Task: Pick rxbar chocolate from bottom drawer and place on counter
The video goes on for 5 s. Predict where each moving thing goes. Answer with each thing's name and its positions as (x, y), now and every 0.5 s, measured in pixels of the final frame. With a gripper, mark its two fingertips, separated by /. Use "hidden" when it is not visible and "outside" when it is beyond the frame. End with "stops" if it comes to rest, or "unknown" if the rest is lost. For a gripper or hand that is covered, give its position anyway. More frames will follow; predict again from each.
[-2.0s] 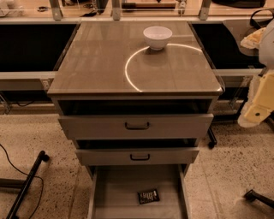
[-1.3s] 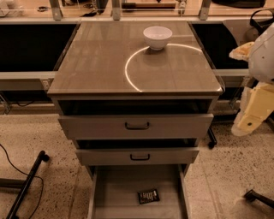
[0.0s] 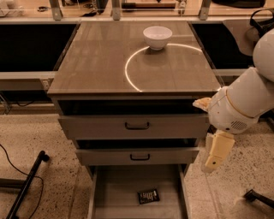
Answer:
robot gripper: (194, 104)/(206, 170) (184, 113)/(199, 177) (175, 123)/(190, 184) (166, 132)/(180, 191) (163, 137)/(177, 195) (162, 143)/(177, 198) (160, 150)/(176, 200) (160, 152)/(176, 201) (159, 158)/(176, 205) (159, 164)/(175, 208) (157, 169)/(173, 211)

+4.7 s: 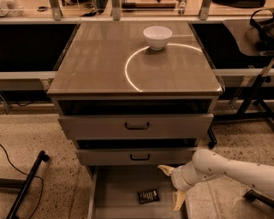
robot gripper: (158, 166)/(175, 209) (157, 170)/(172, 212) (155, 173)/(168, 215) (153, 176)/(165, 217) (152, 177)/(163, 217) (151, 177)/(160, 216) (149, 176)/(157, 214) (148, 176)/(154, 213) (147, 178)/(152, 213) (146, 181)/(151, 212) (146, 186)/(149, 209)

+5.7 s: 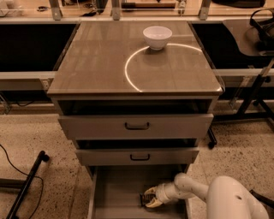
black RXBAR chocolate bar: (151, 199) (154, 199) (158, 196) (162, 193) (161, 191) (159, 187) (158, 186) (156, 186) (157, 175) (160, 158) (164, 141)
robot gripper: (145, 193)/(147, 206) (148, 192)/(150, 206) (151, 189)/(155, 203) (154, 187)/(158, 201) (153, 185)/(158, 199) (151, 181)/(156, 196) (149, 179)/(155, 195) (147, 179)/(154, 195) (148, 168)/(154, 184) (150, 151)/(156, 168) (153, 133)/(159, 151)

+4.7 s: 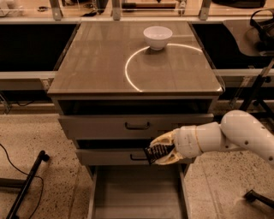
black RXBAR chocolate bar: (161, 152) (164, 140) (164, 138) (164, 113) (165, 87) (164, 78) (160, 70) (161, 63) (161, 61) stops
robot gripper: (151, 145)/(157, 162) (153, 132)/(159, 150) (153, 130)/(158, 149) (153, 104)/(159, 124) (153, 78)/(159, 99) (151, 69)/(158, 89) (149, 61)/(154, 80) (150, 54)/(153, 72) (151, 52)/(152, 67) (152, 53)/(151, 66) (155, 53)/(152, 64)

